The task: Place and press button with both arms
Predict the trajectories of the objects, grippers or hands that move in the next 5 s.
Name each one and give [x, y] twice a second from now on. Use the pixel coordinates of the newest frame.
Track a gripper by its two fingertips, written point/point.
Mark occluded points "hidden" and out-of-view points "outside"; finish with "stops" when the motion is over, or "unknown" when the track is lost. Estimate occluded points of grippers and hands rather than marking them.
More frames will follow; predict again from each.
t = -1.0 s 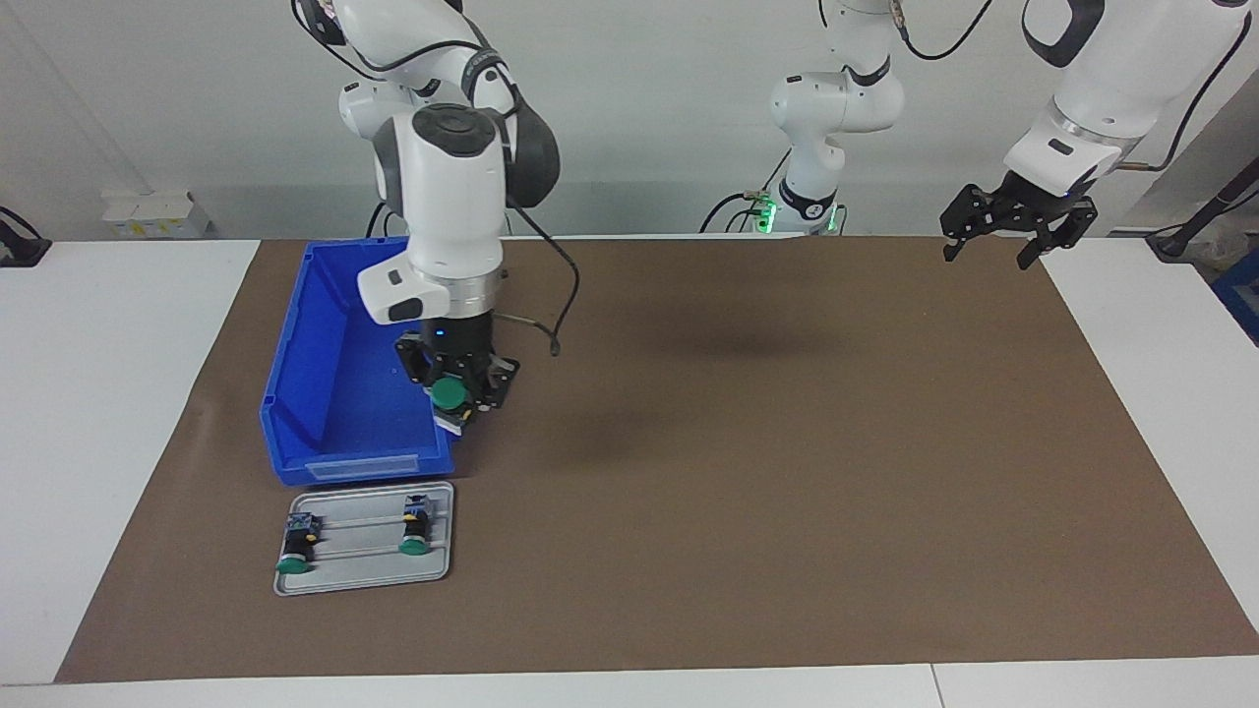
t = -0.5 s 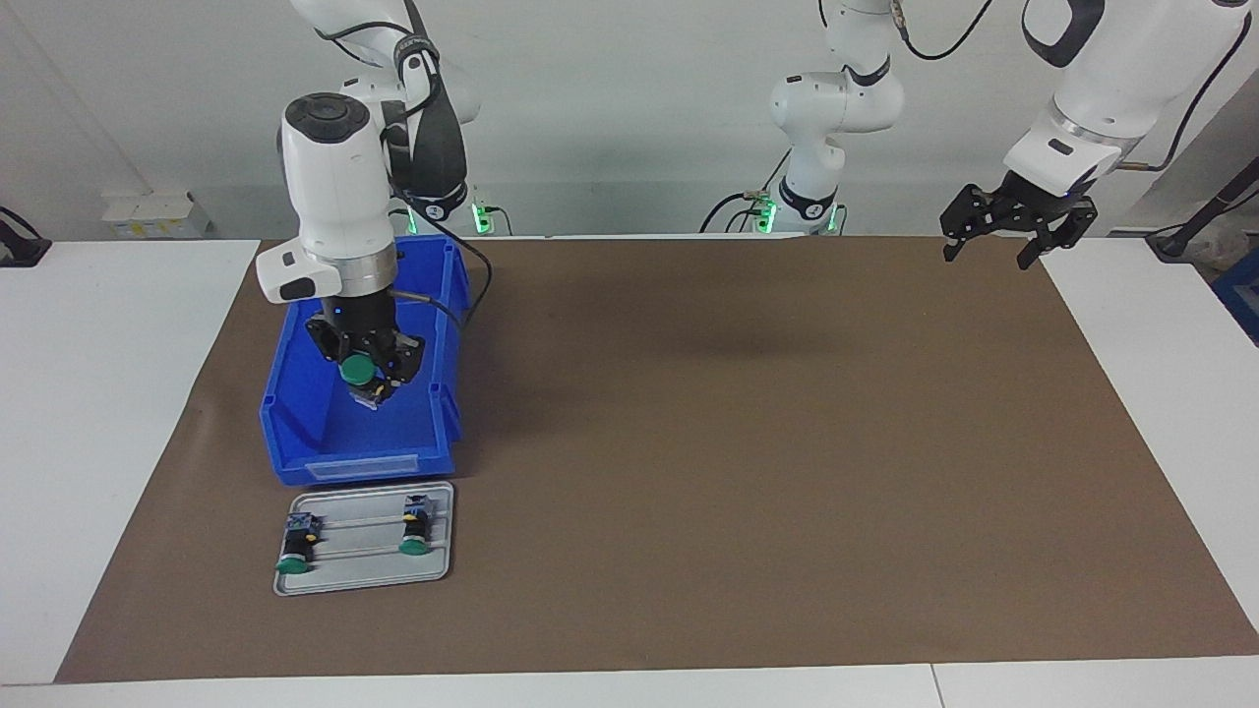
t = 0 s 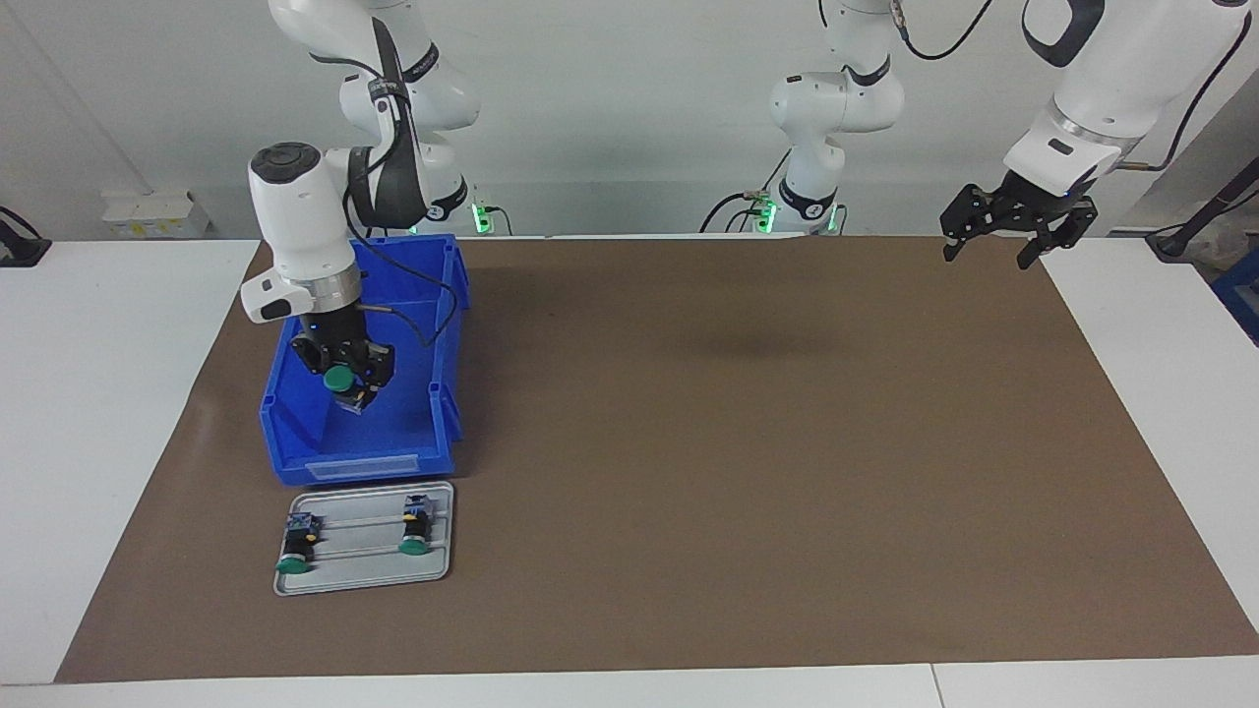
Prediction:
green push button: [344, 387] [368, 403] [368, 415] stops
robot's right gripper: [344, 394]/[370, 399] [367, 413]/[392, 417] [361, 423]/[386, 427] [364, 433]/[388, 436] [365, 433]/[389, 436] [360, 427]/[404, 433] [341, 408]/[391, 416] [293, 328]/[351, 340] [282, 274]/[350, 282] [255, 254]/[325, 263] [211, 282]/[285, 289]

